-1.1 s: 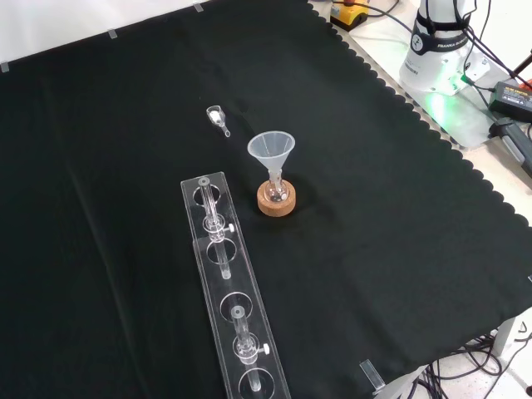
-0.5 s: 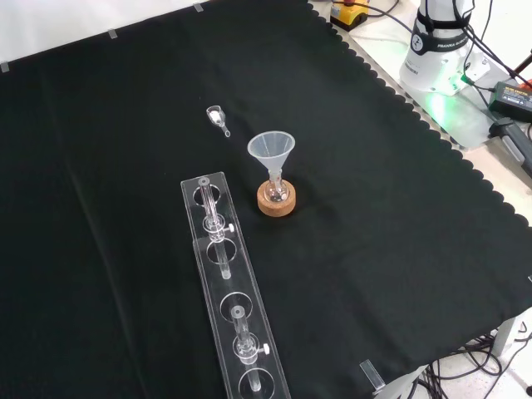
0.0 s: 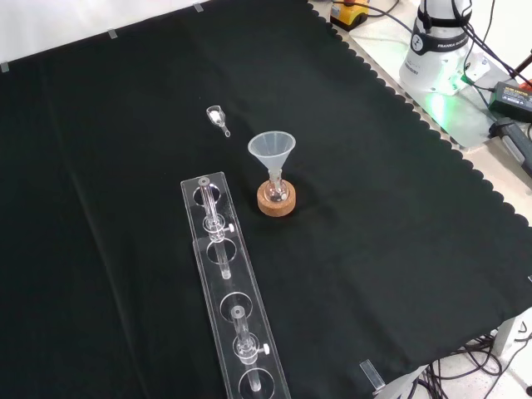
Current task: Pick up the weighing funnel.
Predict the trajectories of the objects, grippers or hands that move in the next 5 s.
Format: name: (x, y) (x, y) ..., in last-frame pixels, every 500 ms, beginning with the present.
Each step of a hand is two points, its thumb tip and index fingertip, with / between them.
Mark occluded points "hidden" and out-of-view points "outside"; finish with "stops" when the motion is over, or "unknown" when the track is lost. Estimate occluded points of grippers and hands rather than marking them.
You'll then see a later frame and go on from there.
white five-fingered robot hand: outside outside (234, 57)/(184, 40) (238, 75)/(189, 61) (241, 92)/(194, 81) (244, 110)/(199, 102) (242, 109)/(198, 103) (239, 110)/(196, 105) (237, 116)/(197, 113) (235, 120)/(198, 115) (233, 123)/(198, 118)

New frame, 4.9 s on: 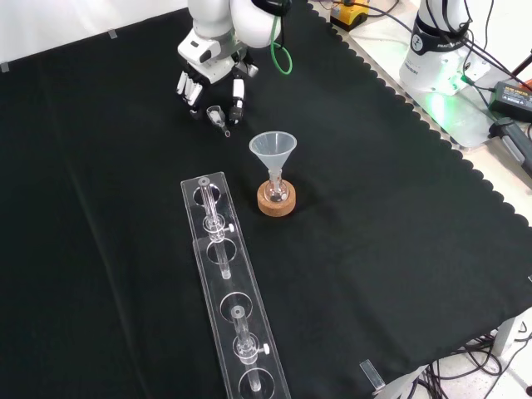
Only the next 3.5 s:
small glass weighing funnel: (217, 119) (217, 119) (220, 118) (223, 114) (221, 104) (220, 94) (217, 64) (213, 30)
white five-fingered robot hand: (233, 122)/(197, 117) (233, 125)/(203, 118) (233, 124)/(211, 116) (233, 120)/(214, 114) (232, 110)/(213, 104) (231, 100)/(211, 93) (229, 71)/(209, 64) (227, 37)/(206, 29)

